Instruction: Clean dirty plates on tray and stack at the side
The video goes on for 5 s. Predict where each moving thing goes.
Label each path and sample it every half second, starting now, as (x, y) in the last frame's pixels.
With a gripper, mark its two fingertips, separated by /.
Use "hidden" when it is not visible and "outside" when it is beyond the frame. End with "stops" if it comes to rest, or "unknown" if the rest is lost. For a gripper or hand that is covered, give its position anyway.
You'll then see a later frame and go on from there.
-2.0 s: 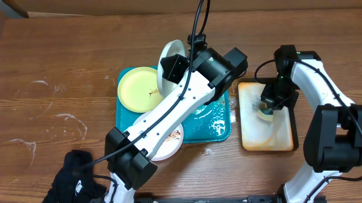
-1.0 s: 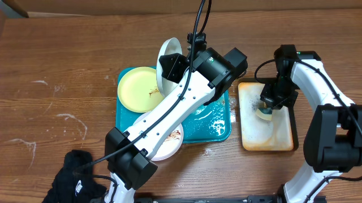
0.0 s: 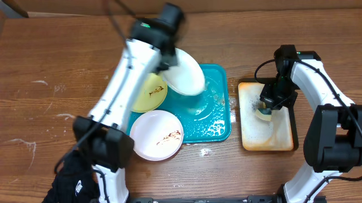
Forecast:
white plate: (182, 72) (121, 70) (97, 66) (97, 66) (97, 66) (97, 66) (97, 66) (100, 70) (92, 81) (72, 95) (59, 103)
yellow plate: (143, 90) (143, 90) (143, 90) (143, 90) (143, 90) (143, 90) (143, 90) (146, 89) (149, 89) stops
robot's left gripper: (155, 65)/(155, 65) (92, 58)/(92, 58) (74, 81)/(79, 78) (85, 93)/(100, 80) (90, 102)/(104, 87) (89, 98)/(96, 87) (85, 101)/(93, 86) (92, 94)/(93, 92) (87, 102)/(87, 102) (59, 124)/(59, 124) (52, 135)/(55, 123)

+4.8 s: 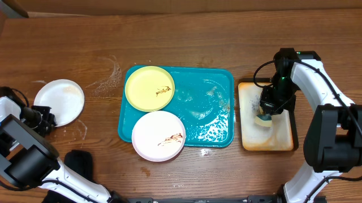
robot's left gripper: (53, 131)/(55, 126) (51, 137)/(55, 123) (36, 106)/(42, 94) (117, 80)/(132, 77) (121, 97)/(137, 95) (127, 105)/(143, 102) (133, 99)/(145, 93) (137, 103)/(146, 98) (125, 94)/(136, 87) (121, 103)/(133, 96) (128, 114)/(139, 106)

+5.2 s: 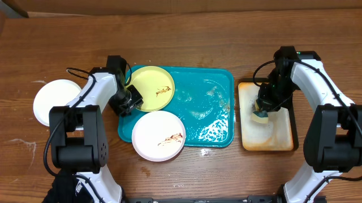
yellow plate: (150, 89) (157, 86) (161, 87) (162, 91) (169, 92) (181, 91) (184, 92) (186, 94) (188, 96) stops
yellow-green sponge: (260, 113) (260, 112) (258, 110) (243, 102) (211, 96) (190, 92) (189, 90) (195, 96) (201, 102) (209, 85) (204, 87)
robot's left gripper: (131, 113)/(139, 107) (138, 99)/(138, 99) (141, 96)/(141, 96) (136, 97)/(136, 97) (146, 95)/(146, 95) (157, 91)/(157, 91) (159, 92)/(159, 92) (161, 94)/(161, 94) (163, 96)/(163, 96) (165, 97)/(166, 97) (162, 97)/(162, 97)
robot's right gripper: (263, 111)/(263, 111) (263, 112)/(263, 112) (263, 109)/(263, 109) (249, 100)/(249, 100) (210, 97)/(210, 97) (193, 89)/(193, 89) (182, 97)/(182, 97) (187, 95)/(187, 95) (204, 102)/(204, 102) (217, 93)/(217, 93) (206, 70)/(206, 70)

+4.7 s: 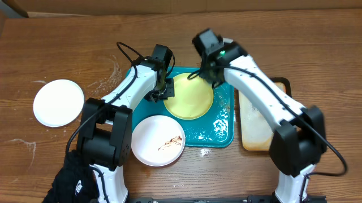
yellow plate: (188, 96) (188, 96) (188, 97) (191, 98) (190, 98) (189, 97) (184, 92) (174, 81) (161, 79) (153, 87) (150, 90)
yellow-green sponge: (213, 78) (199, 93) (194, 101) (205, 102) (202, 88) (194, 89) (213, 86) (244, 73) (250, 75) (253, 76) (255, 77)
robot's left gripper: (163, 97)/(163, 97) (162, 97)/(162, 97) (162, 97)/(162, 97) (166, 99)/(166, 99) (163, 100)/(164, 100) (163, 99)/(163, 99) (157, 97)/(157, 97) (151, 75)/(151, 75) (141, 66)/(141, 66) (129, 77)/(141, 73) (133, 98)/(145, 95)
robot's right gripper: (217, 72)/(217, 72) (200, 85)/(200, 85) (194, 98)/(194, 98) (216, 100)/(216, 100) (212, 76)/(212, 76) (192, 89)/(192, 89) (229, 77)/(229, 77) (253, 67)/(253, 68) (261, 69)/(261, 69) stops

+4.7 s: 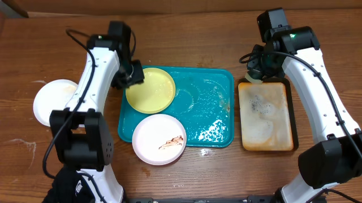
yellow plate: (150, 90) (150, 90) (150, 90) (152, 90) (157, 88) (159, 71) (150, 71) (132, 57) (153, 64) (161, 67) (154, 73)
yellow-green sponge: (255, 76) (255, 77) (255, 78) (255, 79) (256, 80) (256, 82) (268, 93) (269, 100) stops
robot's left gripper: (130, 87)/(140, 84) (123, 99)/(134, 95) (119, 99)/(133, 93) (130, 103)/(138, 100) (135, 98)/(135, 98) (135, 67)/(135, 67) (126, 69)/(126, 69) (118, 55)/(118, 55) (149, 57)/(149, 57) (152, 56)/(152, 56) (141, 74)/(141, 74)
robot's right gripper: (261, 70)/(261, 70) (261, 71)/(261, 71) (261, 71)/(262, 71) (262, 72)/(262, 72) (262, 74)/(262, 74) (262, 75)/(262, 75) (275, 89)/(275, 89) (275, 96)/(275, 96) stops

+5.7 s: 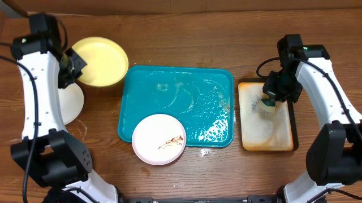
yellow plate: (99, 61) (80, 87) (53, 106) (60, 102) (58, 103) stops
pale pink plate: (159, 139) (159, 139) (159, 139) (159, 139) (159, 139) (159, 139) (159, 139) (159, 139) (159, 138) (162, 128) (165, 118)
robot's left gripper: (77, 77)/(77, 77) (63, 109)/(63, 109) (39, 134)/(39, 134) (52, 126)/(52, 126) (47, 127)/(47, 127) (43, 139)/(49, 118) (54, 111)/(62, 96) (123, 111)/(139, 105) (128, 135)/(145, 130) (127, 137)/(143, 132) (142, 129)/(142, 129)

